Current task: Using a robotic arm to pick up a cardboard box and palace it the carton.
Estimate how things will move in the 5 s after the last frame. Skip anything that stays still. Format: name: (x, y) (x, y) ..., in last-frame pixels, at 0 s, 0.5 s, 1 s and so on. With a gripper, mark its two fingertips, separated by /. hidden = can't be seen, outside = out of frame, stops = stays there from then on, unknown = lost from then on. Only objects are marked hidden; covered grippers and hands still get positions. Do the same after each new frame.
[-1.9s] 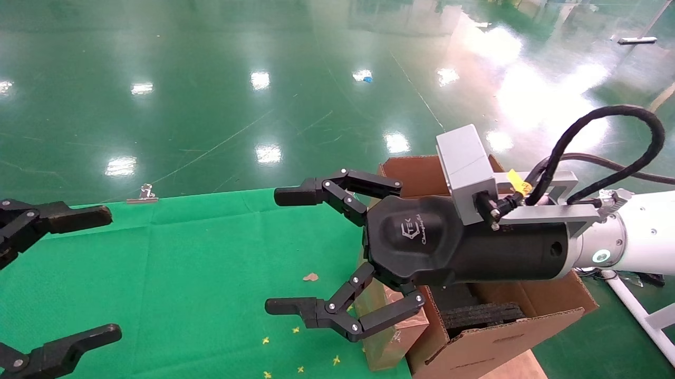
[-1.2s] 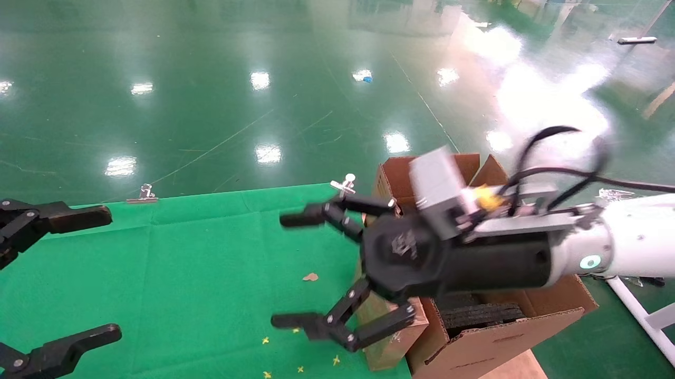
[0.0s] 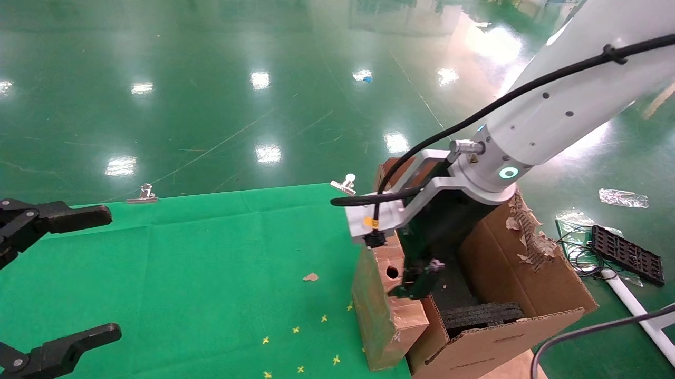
small brown cardboard box: (388, 297) (388, 297) (388, 297) (388, 297) (388, 297) (389, 297) (401, 275) (443, 164) (489, 138) (511, 211) (511, 242)
robot's left gripper: outside/(24, 266) outside/(24, 266) outside/(24, 266) outside/(24, 266) outside/(24, 266) outside/(29, 269) (49, 353)/(45, 281) (58, 326)/(56, 300) (59, 316)/(58, 309) (59, 322)/(57, 304) (52, 348)/(48, 285)
robot's right gripper: (380, 301)/(366, 251) (402, 307)/(386, 259) (402, 292)/(405, 246) (380, 285)/(408, 259) (374, 298)/(403, 274) (380, 312)/(405, 288) (383, 298)/(398, 283) (398, 160)/(405, 155) (491, 147)/(499, 145) (518, 211)/(526, 210) (519, 239)/(527, 238)

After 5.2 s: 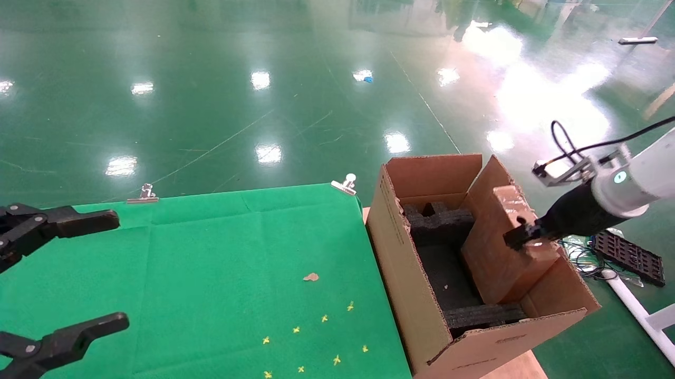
small brown cardboard box: (509, 247) (498, 261) (494, 266) (494, 267) (481, 272) (472, 275) stops
robot's left gripper: (45, 360)/(41, 277) outside/(27, 268) outside/(24, 266) stops
robot's right gripper: (515, 248)/(522, 247) (503, 272)/(510, 271) (495, 278)/(501, 277) (494, 277)/(505, 275) (488, 265)/(510, 261) (483, 198)/(513, 191) (484, 134)/(516, 123) (414, 153)/(439, 137) (348, 182)/(367, 157) (304, 218)/(318, 176) (283, 285)/(289, 210)

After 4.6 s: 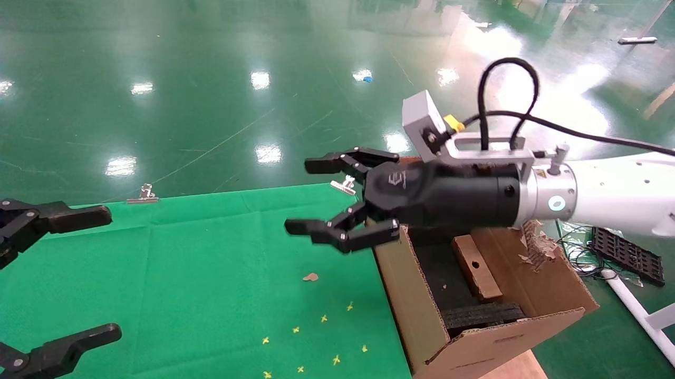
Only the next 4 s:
robot's right gripper: (298, 228)/(311, 181) (282, 299)/(286, 217) (281, 315)/(283, 226) (281, 309)/(284, 222) stops

